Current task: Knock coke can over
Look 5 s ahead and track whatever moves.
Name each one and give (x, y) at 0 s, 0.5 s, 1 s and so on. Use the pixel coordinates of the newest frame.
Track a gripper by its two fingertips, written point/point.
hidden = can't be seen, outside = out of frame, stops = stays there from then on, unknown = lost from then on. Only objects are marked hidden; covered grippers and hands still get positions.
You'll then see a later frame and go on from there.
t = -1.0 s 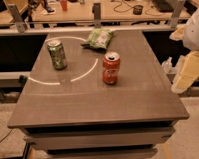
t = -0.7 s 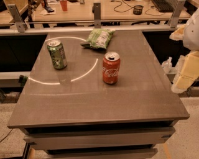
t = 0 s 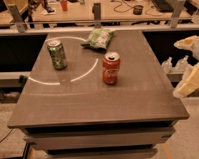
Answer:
robot gripper: (175, 45)/(176, 94) (176, 48)/(170, 98) (170, 46)/(160, 96) (160, 46)/(150, 95) (149, 47)/(141, 93) (148, 47)/(140, 93) (145, 48)/(135, 91) (141, 49)/(130, 89) (132, 49)/(126, 86) (124, 52)/(120, 86) (119, 54)/(115, 83)

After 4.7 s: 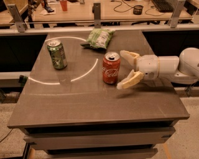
red Coca-Cola can: (111, 68) (111, 68) (111, 67) (112, 65) (115, 59) (119, 52) (124, 51) (131, 52) (134, 60) (135, 69) (134, 74)
robot gripper: (122, 53)/(118, 86) (117, 55)/(114, 82) (112, 57)/(109, 78) (110, 56)/(107, 73) (112, 51)/(111, 68) (115, 45)/(115, 63) (119, 44)/(123, 63) (124, 46)/(132, 64) (127, 53)/(136, 71) (127, 62)/(137, 79) (126, 67)/(136, 84)

